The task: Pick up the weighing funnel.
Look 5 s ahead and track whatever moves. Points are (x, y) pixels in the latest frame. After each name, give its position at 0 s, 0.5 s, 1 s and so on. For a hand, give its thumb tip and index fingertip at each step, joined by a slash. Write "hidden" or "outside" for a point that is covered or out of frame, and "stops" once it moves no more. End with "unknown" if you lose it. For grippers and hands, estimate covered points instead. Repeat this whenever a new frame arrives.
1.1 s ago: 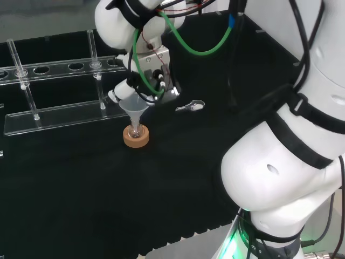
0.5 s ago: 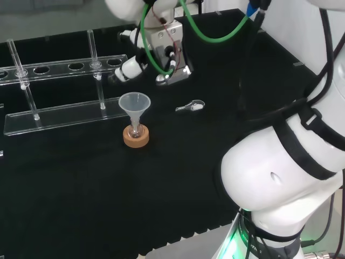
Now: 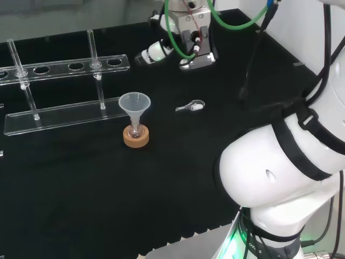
five-fingered robot hand: (137, 60)/(150, 23) (151, 73)/(165, 37) (165, 84)/(178, 50) (177, 90)/(186, 58) (183, 95)/(192, 65) (185, 100)/(193, 69) (186, 105)/(194, 74) (186, 110)/(192, 80) (184, 113)/(189, 87) (185, 114)/(192, 93) (187, 114)/(194, 95)

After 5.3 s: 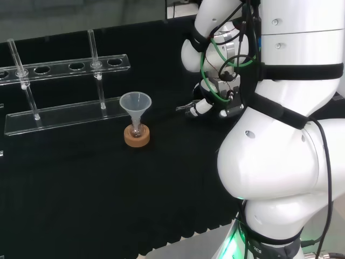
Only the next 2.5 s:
small glass weighing funnel: (192, 105) (194, 105) (195, 105) (195, 104) (195, 96) (195, 83)
five-fingered robot hand: (188, 114)/(195, 96) (190, 113)/(197, 98) (192, 112)/(199, 98) (192, 111)/(198, 97) (192, 104)/(198, 90) (192, 91)/(198, 76)

